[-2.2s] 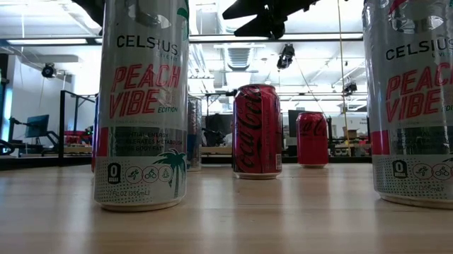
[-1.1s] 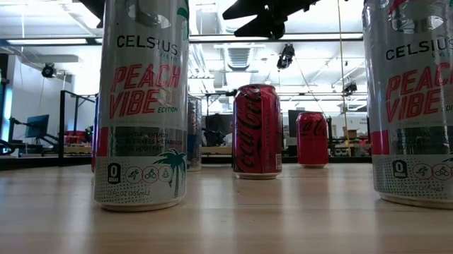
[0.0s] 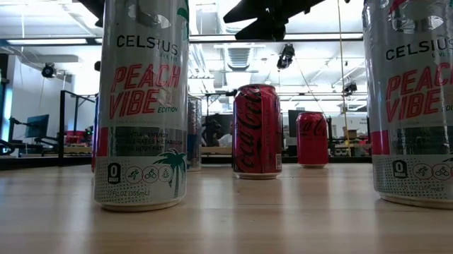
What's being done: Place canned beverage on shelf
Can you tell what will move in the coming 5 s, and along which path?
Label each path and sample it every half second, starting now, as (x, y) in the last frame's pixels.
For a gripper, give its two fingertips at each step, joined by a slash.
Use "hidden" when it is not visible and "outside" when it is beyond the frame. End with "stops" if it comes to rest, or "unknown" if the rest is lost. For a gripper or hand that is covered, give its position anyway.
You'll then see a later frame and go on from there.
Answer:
robot's left gripper: (126, 108)/(126, 108) (120, 115)/(120, 115) (121, 113)/(121, 113) (125, 104)/(125, 104) (155, 54)/(155, 54) (160, 20)/(160, 20) (160, 15)/(160, 15) (163, 13)/(163, 13) (171, 8)/(171, 8) (175, 10)/(175, 10) (175, 13)/(175, 13)
robot's right gripper: (225, 21)/(234, 37) (225, 21)/(234, 37) (225, 21)/(235, 38) (225, 22)/(235, 38) (226, 23)/(236, 41) (226, 11)/(235, 40) (251, 10)/(261, 56) outside/(284, 37) (316, 18)/(333, 53) (393, 36)/(415, 46) (421, 57)/(443, 61)

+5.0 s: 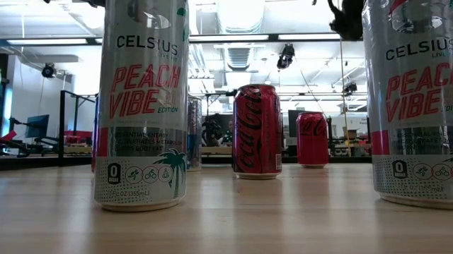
red Coca-Cola can with white lettering: hidden hidden hidden hidden (290, 37) (240, 23) (227, 37) (222, 43) (221, 44) (220, 45) (218, 46)
robot's left gripper: (175, 13)/(175, 13) (175, 14)/(175, 14) (175, 13)/(175, 13) (175, 11)/(175, 11) (175, 11)/(175, 11) outside (178, 12)/(178, 9) (193, 22)/(198, 20) (205, 40)/(214, 49) (217, 44)/(225, 54) (213, 47)/(223, 53)
robot's right gripper: (421, 57)/(443, 61) (424, 96)/(442, 95) (426, 122)/(440, 121) (373, 80)/(389, 80) (275, 23)/(290, 33) (228, 22)/(240, 32) (219, 38)/(230, 44) (218, 38)/(228, 45) (217, 38)/(227, 47) (217, 37)/(227, 48) (214, 33)/(226, 48)

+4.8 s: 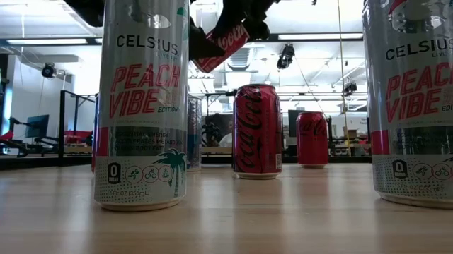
red Coca-Cola can with white lettering: (220, 45) (215, 48) (197, 14) hidden hidden hidden hidden hidden (193, 27) (195, 46) (197, 70)
robot's left gripper: (214, 45)/(223, 53) (209, 47)/(220, 49) (196, 12)/(204, 3) outside outside (176, 4)/outside (176, 6)/outside (173, 6)/outside outside outside outside
robot's right gripper: (216, 36)/(226, 48) (214, 20)/(226, 37) outside outside outside outside outside outside outside/(191, 9) (180, 36)/(191, 45) (178, 63)/(191, 70)

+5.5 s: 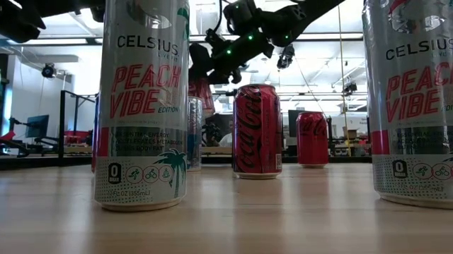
red Coca-Cola can with white lettering: (199, 94) (198, 104) (196, 112) (190, 113) (188, 117) (188, 118) (190, 90) (194, 58) (195, 39) (196, 31) (202, 20)
robot's left gripper: outside outside outside outside outside (147, 6)/outside (156, 34)/(166, 24) (165, 4)/outside outside outside (181, 0)/outside
robot's right gripper: (186, 79)/(199, 83) (181, 94)/(195, 98) (182, 98)/(195, 100) (175, 93)/(189, 95) (176, 99)/(189, 100) (177, 101)/(190, 102) (177, 77)/(189, 78) (182, 39)/(189, 39) (178, 9)/(183, 15) (184, 0)/(189, 9) outside

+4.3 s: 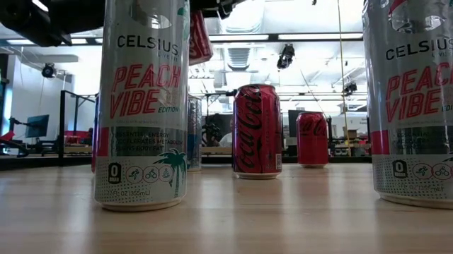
red Coca-Cola can with white lettering: (193, 35) (200, 25) (203, 15) (196, 12) (195, 13) (195, 18) (195, 21) (195, 21) (195, 20) (198, 30) (201, 41)
robot's left gripper: (180, 0)/outside (176, 1)/outside (187, 6)/outside (206, 15)/(208, 3) (204, 16)/(205, 7) (203, 23)/(206, 16) (202, 22)/(206, 15) (201, 22)/(206, 15) (201, 22)/(206, 15) (197, 25)/(207, 16) (180, 18)/(190, 14)
robot's right gripper: (177, 7)/(183, 14) outside outside outside outside outside outside outside/(194, 1) outside outside/(197, 9) (196, 11)/(203, 21)

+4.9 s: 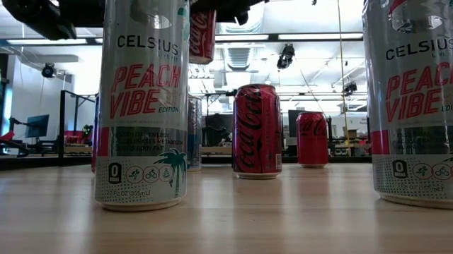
red Coca-Cola can with white lettering: (202, 36) (199, 61) (198, 80) (199, 94) (199, 109) (194, 109) (196, 115) (196, 116) (198, 119) stops
robot's left gripper: (184, 18)/(195, 13) outside outside outside outside (155, 2)/outside (155, 2)/outside (155, 3)/outside (156, 5)/outside (157, 7)/(169, 1) (162, 24)/(172, 17)
robot's right gripper: (196, 9)/(202, 19) (193, 35)/(201, 43) (192, 79)/(203, 87) (197, 89)/(210, 96) (191, 90)/(203, 95) (186, 94)/(197, 98) (186, 101)/(198, 103) (186, 101)/(199, 104) (187, 104)/(201, 106) (188, 98)/(202, 101) (202, 55)/(214, 62)

